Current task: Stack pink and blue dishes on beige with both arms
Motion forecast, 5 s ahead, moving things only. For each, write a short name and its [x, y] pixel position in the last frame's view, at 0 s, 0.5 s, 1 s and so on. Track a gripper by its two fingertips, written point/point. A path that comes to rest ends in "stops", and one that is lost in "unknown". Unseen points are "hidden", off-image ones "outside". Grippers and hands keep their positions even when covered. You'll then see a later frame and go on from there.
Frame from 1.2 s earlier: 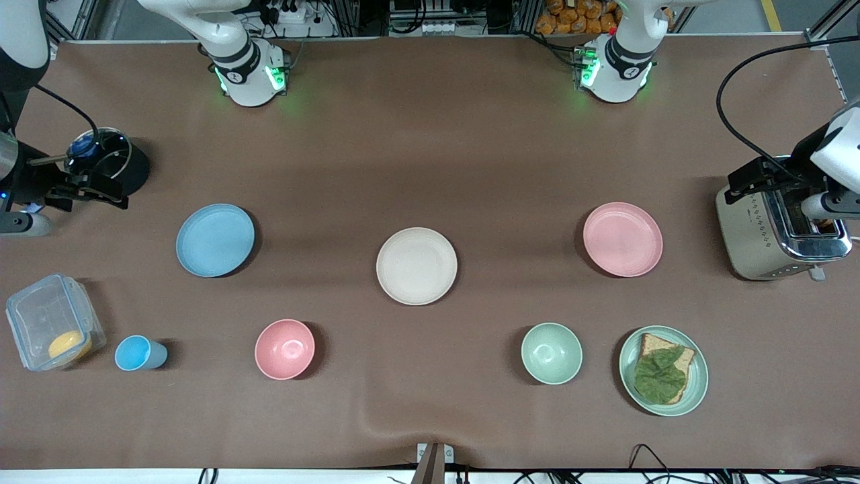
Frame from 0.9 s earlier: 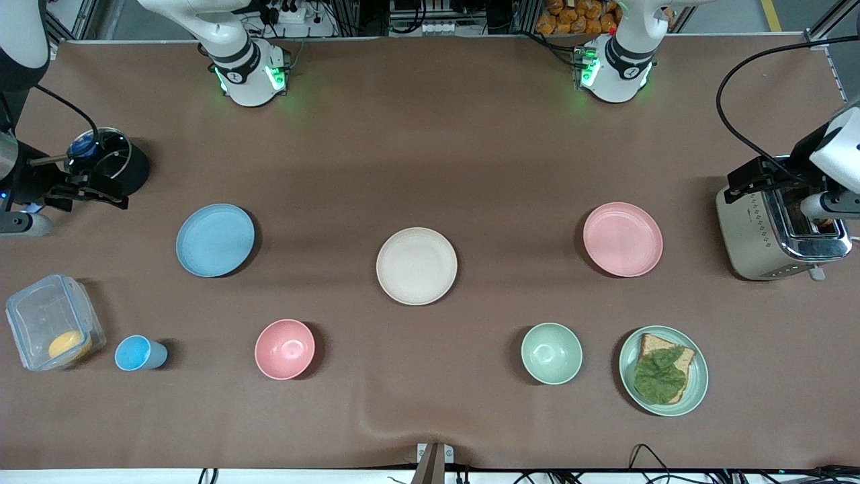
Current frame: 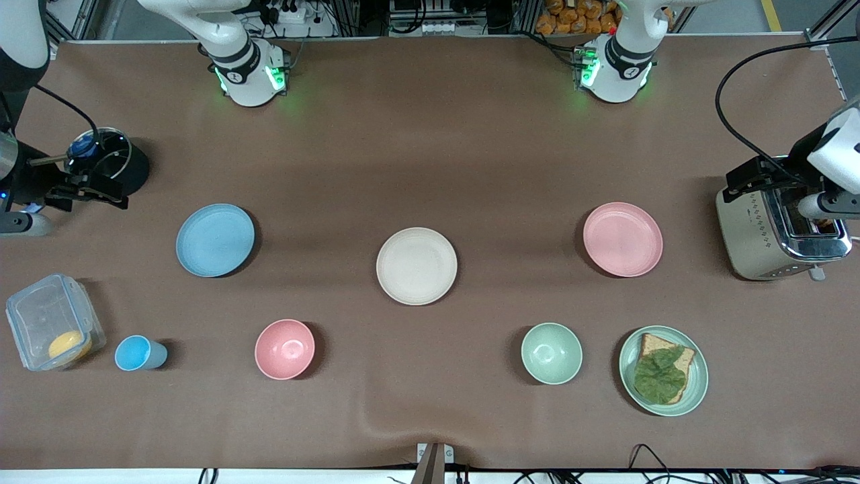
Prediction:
pink plate: [622, 239] [622, 239] [622, 239] [622, 239] [622, 239] [622, 239] [619, 244] [562, 257] [481, 272] [433, 273] [415, 266]
robot's left gripper: [727, 198]/[780, 201] [723, 193]/[774, 194] [700, 208]/[744, 207] [660, 239]/[697, 238] [645, 240]/[678, 241] [644, 242]/[668, 242] [656, 246]/[658, 246] [612, 261]/[613, 262] [509, 265]/[511, 265] [453, 259]/[455, 259] [448, 264]/[466, 263]
robot's right gripper: [74, 207]/[125, 204] [74, 207]/[125, 204] [74, 206]/[125, 203] [73, 206]/[125, 203] [72, 206]/[124, 203] [72, 206]/[123, 203] [106, 224]/[151, 222] [131, 247]/[161, 241] [167, 247]/[189, 239] [180, 246]/[195, 239] [193, 241]/[194, 240]

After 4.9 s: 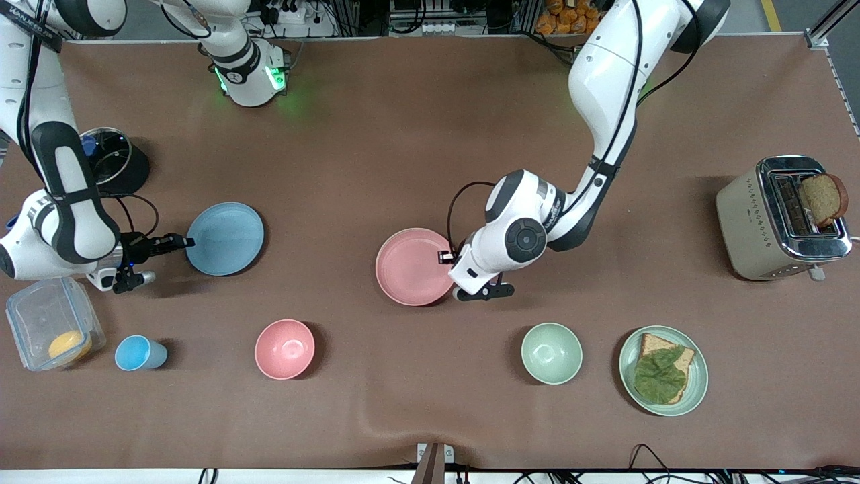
blue plate: [224, 238] [224, 234] [286, 249] [374, 261] [411, 264] stops
robot's left gripper: [448, 260]/[458, 259] [485, 284]/[524, 286] [603, 286]/[648, 299] [705, 231]/[760, 240] [719, 210]/[773, 216] stops
robot's right gripper: [191, 242]/[194, 241] [191, 240]/[191, 240] [250, 250]/[250, 250] [335, 257]/[336, 257] [373, 259]/[374, 259] [364, 267]/[384, 266] [291, 283]/[323, 283] [179, 286]/[214, 283] [104, 263]/[147, 258] [61, 217]/[111, 216] [75, 206]/[126, 204]

